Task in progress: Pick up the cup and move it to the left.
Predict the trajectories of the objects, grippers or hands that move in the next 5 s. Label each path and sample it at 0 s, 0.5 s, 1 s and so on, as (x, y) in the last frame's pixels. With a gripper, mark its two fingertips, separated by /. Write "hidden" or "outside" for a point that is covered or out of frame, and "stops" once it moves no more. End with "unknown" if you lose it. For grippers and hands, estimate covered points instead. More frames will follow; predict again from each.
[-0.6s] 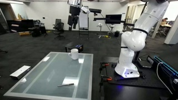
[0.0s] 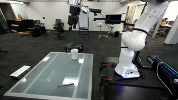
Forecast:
gripper: (74, 29)/(70, 30) (77, 28)/(73, 29) (80, 33)/(77, 35) (79, 40)/(77, 42) (78, 44)/(78, 48) (78, 45)/(77, 48) (77, 46)/(76, 50) (76, 49)/(76, 52) (75, 50)/(76, 54) (75, 52)/(76, 55) (75, 54)/(75, 55)

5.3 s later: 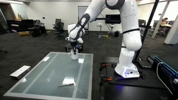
white mug: (74, 54) (74, 54) (72, 56) (69, 59) (65, 61) (63, 63) (60, 65) (60, 65) stops
gripper: (75, 54)/(75, 54) (75, 54)/(75, 54) (73, 55)/(73, 56) (70, 58)/(70, 59) (65, 61)/(66, 61) (63, 62)/(63, 63) (61, 64)/(61, 65) (60, 65)/(60, 66) (59, 64)/(59, 68) (57, 61)/(57, 67) (57, 56)/(56, 62)

